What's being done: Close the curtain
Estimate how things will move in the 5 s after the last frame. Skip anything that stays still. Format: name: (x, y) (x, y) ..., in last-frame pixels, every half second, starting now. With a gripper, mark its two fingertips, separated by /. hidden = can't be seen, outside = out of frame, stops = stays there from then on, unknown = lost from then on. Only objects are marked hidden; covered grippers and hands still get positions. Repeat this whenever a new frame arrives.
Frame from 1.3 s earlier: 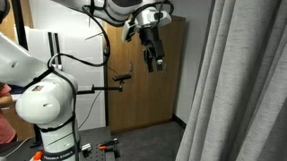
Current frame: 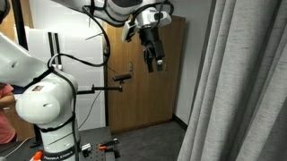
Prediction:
black robot gripper: (151, 72)/(160, 71) (150, 74)/(160, 73) (154, 73)/(165, 73) (159, 71)/(173, 72) (171, 67)/(184, 69) (179, 64)/(191, 66) (185, 62)/(195, 64) (193, 61)/(202, 61) (200, 58)/(209, 57) (203, 61)/(211, 61) (205, 63)/(209, 64)

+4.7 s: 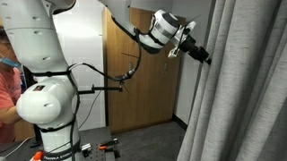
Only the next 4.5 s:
gray curtain: (241, 85) (240, 85) (233, 85) (224, 84) (219, 84) (216, 83) (213, 82) (210, 82) (207, 82) (205, 82)
black robot gripper: (203, 63)/(211, 63) (205, 63)/(207, 64) (186, 59)/(187, 59) (170, 53)/(172, 54) (158, 51)/(160, 52) (152, 49)/(153, 50) (145, 48)/(146, 49) (135, 48)/(136, 49) (130, 46)/(131, 47) (125, 44)/(127, 45)

